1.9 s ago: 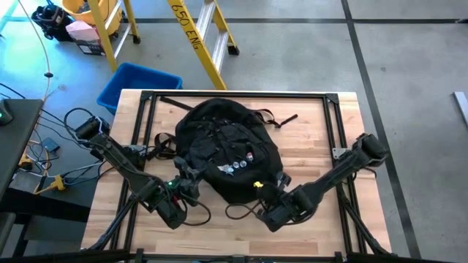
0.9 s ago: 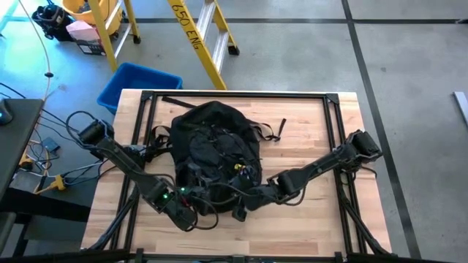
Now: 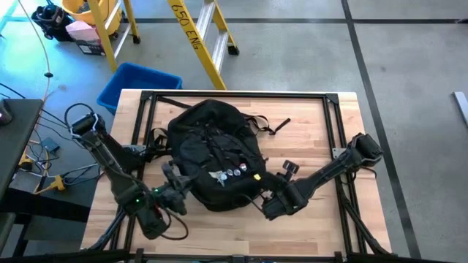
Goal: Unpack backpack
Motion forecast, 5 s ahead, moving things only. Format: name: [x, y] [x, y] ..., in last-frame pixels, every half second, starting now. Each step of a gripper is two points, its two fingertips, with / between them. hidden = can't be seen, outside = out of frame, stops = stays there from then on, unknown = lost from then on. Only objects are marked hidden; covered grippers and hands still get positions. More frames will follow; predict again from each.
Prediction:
black backpack: [216, 154] [208, 156] [203, 159] [203, 161] [203, 164] [201, 171] [193, 167] [192, 165] [193, 173] [196, 177] [204, 175]
robot's left gripper: [198, 178]/[198, 179] [185, 178]/[185, 178] [180, 184]/[180, 184] [180, 188]/[180, 188] [172, 178]/[172, 178] [161, 175]/[161, 175] [150, 193]/[150, 193] [150, 194]/[150, 194] [150, 193]/[150, 193] [164, 179]/[164, 179] [180, 164]/[180, 164]
robot's right gripper: [274, 176]/[274, 176] [257, 158]/[257, 158] [237, 142]/[237, 142] [231, 140]/[231, 140] [244, 166]/[244, 166] [239, 182]/[239, 182] [215, 158]/[215, 158] [220, 141]/[220, 141] [249, 158]/[249, 158] [247, 183]/[247, 183] [229, 218]/[228, 216]

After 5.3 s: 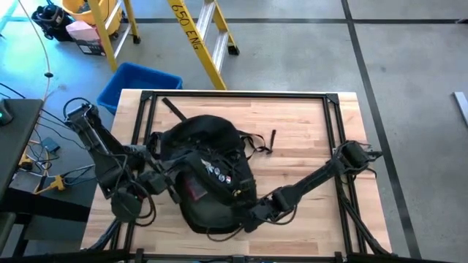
black backpack: [208, 173] [212, 174] [213, 174] [208, 171] [204, 172] [212, 187] [216, 164] [222, 145] [223, 142] [223, 142] [223, 157]
black power bank with white cable: hidden hidden hidden hidden hidden hidden [234, 155] [241, 136] [243, 131] [243, 131] [241, 150]
clear pouch with pink trim: [205, 178] [211, 180] [211, 180] [211, 180] hidden [209, 191] [214, 170] [224, 148] [227, 144] [227, 144] [223, 164]
robot's left gripper: [186, 159]/[186, 159] [190, 171]/[190, 171] [186, 165]/[186, 165] [185, 168]/[185, 168] [183, 174]/[183, 175] [182, 159]/[182, 159] [185, 153]/[186, 155] [198, 179]/[198, 185] [235, 186]/[234, 193] [240, 183]/[238, 192] [220, 221]/[220, 221]
robot's right gripper: [233, 208]/[232, 200] [247, 198]/[246, 189] [245, 224]/[243, 213] [236, 195]/[239, 179] [237, 184]/[237, 184] [234, 203]/[234, 202] [227, 122]/[227, 122] [239, 100]/[239, 100] [241, 104]/[241, 104] [243, 108]/[243, 108] [247, 97]/[247, 97]

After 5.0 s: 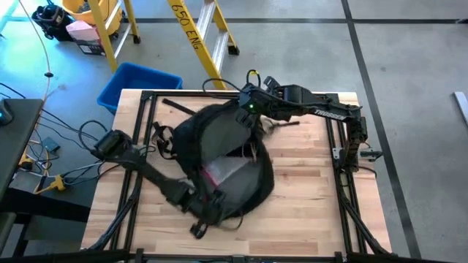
black backpack: [223, 157] [218, 167] [216, 169] [214, 172] [213, 172] [213, 173] [213, 175] [214, 178] [214, 175] stops
black power bank with white cable: [241, 150] [235, 163] [234, 169] [233, 175] [233, 178] [233, 178] [234, 180] [235, 183] [236, 181] [236, 179] [237, 177]
clear pouch with pink trim: [223, 164] [219, 175] [217, 180] [215, 183] [214, 185] [214, 185] [214, 187] [214, 190] [214, 189] [215, 187] [216, 185]
robot's left gripper: [220, 221]/[220, 221] [212, 241]/[212, 241] [210, 245]/[210, 245] [208, 248]/[208, 248] [208, 247]/[208, 247] [209, 246]/[209, 246] [209, 247]/[209, 248] [210, 246]/[210, 247] [219, 236]/[219, 236] stops
robot's right gripper: [247, 97]/[247, 97] [228, 89]/[228, 89] [230, 97]/[230, 97] [222, 106]/[223, 106] [215, 107]/[221, 99] [208, 121]/[210, 110] [188, 131]/[188, 123] [193, 131]/[193, 121] [236, 193]/[233, 183] [245, 188]/[243, 178] [246, 180]/[245, 168]

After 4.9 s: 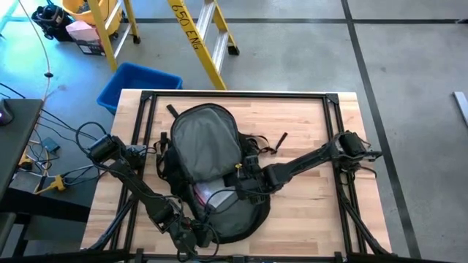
black power bank with white cable: [238, 178] [236, 171] [235, 163] [234, 158] [229, 159] [231, 151] [260, 132] [293, 118] [304, 117] [294, 119] [292, 120]
clear pouch with pink trim: [216, 186] [216, 181] [216, 176] [216, 172] [215, 174] stops
robot's right gripper: [247, 182]/[245, 170] [244, 168]/[244, 163] [242, 158]/[243, 156] [239, 155]/[240, 147] [239, 158]/[239, 157] [232, 155]/[232, 155] [265, 116]/[265, 116] [302, 113]/[302, 112] [314, 121]/[317, 118] [306, 118]/[314, 110] [281, 128]/[288, 120]

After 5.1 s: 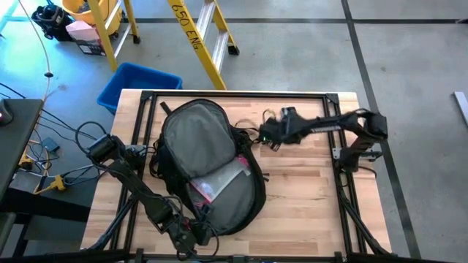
black backpack: [211, 167] [211, 167] [208, 166] [203, 166] [202, 167] [200, 163] [195, 154] [192, 148] [193, 148] [192, 146] [188, 140]
clear pouch with pink trim: [216, 177] [216, 177] [213, 175] [211, 175] [216, 178] [232, 172] [251, 158] [267, 153] [269, 162] [258, 164] [260, 172]
robot's left gripper: [218, 235]/[218, 235] [218, 235]/[218, 235] [217, 235]/[217, 235] [217, 229]/[217, 229] [215, 214]/[215, 215] [208, 205]/[208, 205] [183, 191]/[183, 191] [162, 186]/[163, 188] [182, 189]/[185, 198] [233, 193]/[235, 200] [204, 165]/[207, 171]
robot's right gripper: [276, 132]/[283, 123] [242, 189]/[241, 176] [227, 182]/[225, 170] [218, 170]/[218, 169] [226, 177]/[226, 177] [250, 163]/[250, 163] [273, 135]/[273, 135] [267, 142]/[267, 142] [264, 150]/[264, 150] [264, 150]/[264, 150] [265, 156]/[265, 156]

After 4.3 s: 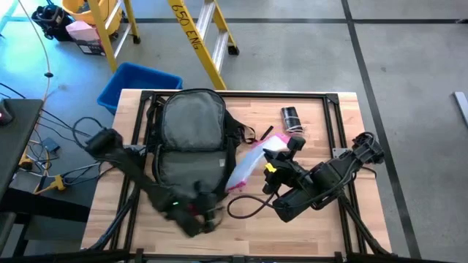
black backpack: [193, 148] [189, 142] [185, 136] stops
clear pouch with pink trim: [257, 161] [259, 169] [261, 177] [262, 160] [263, 161] [265, 168] [267, 172] [268, 172] [268, 172] [267, 166] [266, 158]
robot's left gripper: [222, 198]/[224, 206] [212, 170]/[215, 177] [205, 162]/[208, 167] [211, 170]/[214, 175] [211, 171]/[214, 177] [227, 190]/[228, 197] [241, 203]/[240, 210] [242, 205]/[240, 211] stops
robot's right gripper: [264, 150]/[264, 150] [265, 154]/[265, 154] [266, 162]/[266, 162] [262, 142]/[262, 142] [266, 161]/[266, 161] [280, 182]/[280, 182] [283, 212]/[283, 208] [265, 227]/[264, 221] [261, 220]/[260, 210] [263, 210]/[262, 202] [259, 202]/[259, 194]

